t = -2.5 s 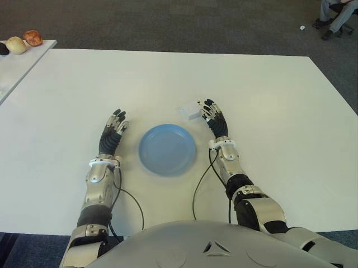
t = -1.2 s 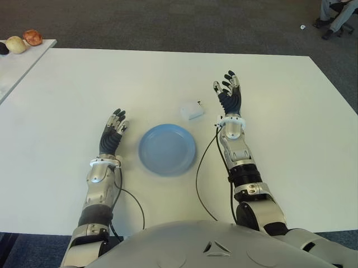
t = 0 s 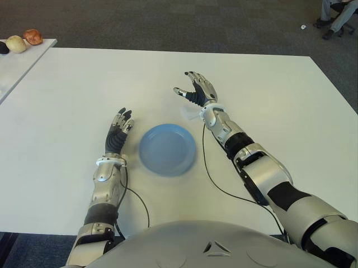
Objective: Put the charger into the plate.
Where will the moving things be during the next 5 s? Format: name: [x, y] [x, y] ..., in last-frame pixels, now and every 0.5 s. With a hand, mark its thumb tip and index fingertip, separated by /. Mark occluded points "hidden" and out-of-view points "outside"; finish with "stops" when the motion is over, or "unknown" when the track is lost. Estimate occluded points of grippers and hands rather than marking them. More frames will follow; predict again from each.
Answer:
white charger: [191, 111] [191, 111] [191, 111] [191, 111] [191, 111] [191, 111] [190, 111] [190, 111] [187, 112] [185, 112] [183, 112]
right robot hand: [174, 89]/[185, 73] [175, 95]/[185, 83] [173, 99]/[182, 87] [173, 101]/[182, 89] [176, 104]/[184, 91] [183, 110]/[190, 96] [189, 115]/[195, 100] [189, 115]/[195, 101] [186, 116]/[191, 102] [182, 118]/[187, 102] [178, 119]/[181, 103]

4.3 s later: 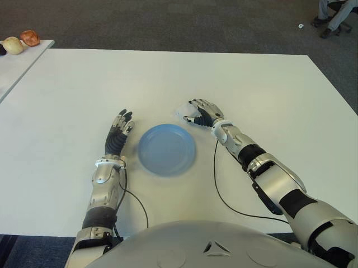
right robot hand: [183, 118]/[189, 102] [179, 119]/[183, 103] [180, 120]/[182, 102] [181, 121]/[182, 102] [181, 121]/[182, 103] [180, 123]/[181, 104] [180, 124]/[181, 104] [180, 125]/[181, 106] [176, 125]/[183, 108] [177, 124]/[186, 107] [178, 124]/[188, 106]

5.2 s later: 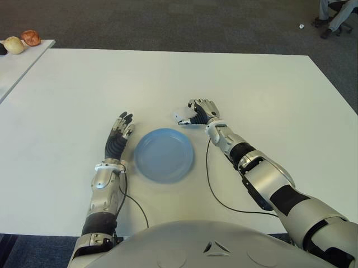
white charger: [185, 116] [185, 115] [186, 104] [180, 93] [166, 107] [165, 124] [169, 148] [160, 159] [157, 160] stops
right robot hand: [178, 123]/[189, 106] [179, 122]/[191, 106] [179, 112]/[192, 94] [173, 105]/[185, 81] [162, 122]/[169, 92] [159, 135]/[164, 107] [163, 140]/[163, 113] [164, 142]/[163, 115] [163, 143]/[156, 104] [162, 140]/[153, 94] [164, 82]/[175, 40]

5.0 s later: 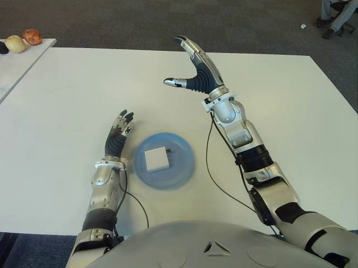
right robot hand: [164, 82]/[175, 40] [181, 82]/[204, 55] [191, 96]/[213, 76] [195, 111]/[214, 94] [193, 118]/[208, 102] [191, 116]/[203, 102] [192, 114]/[203, 101] [192, 113]/[203, 101] [193, 113]/[203, 101] stops

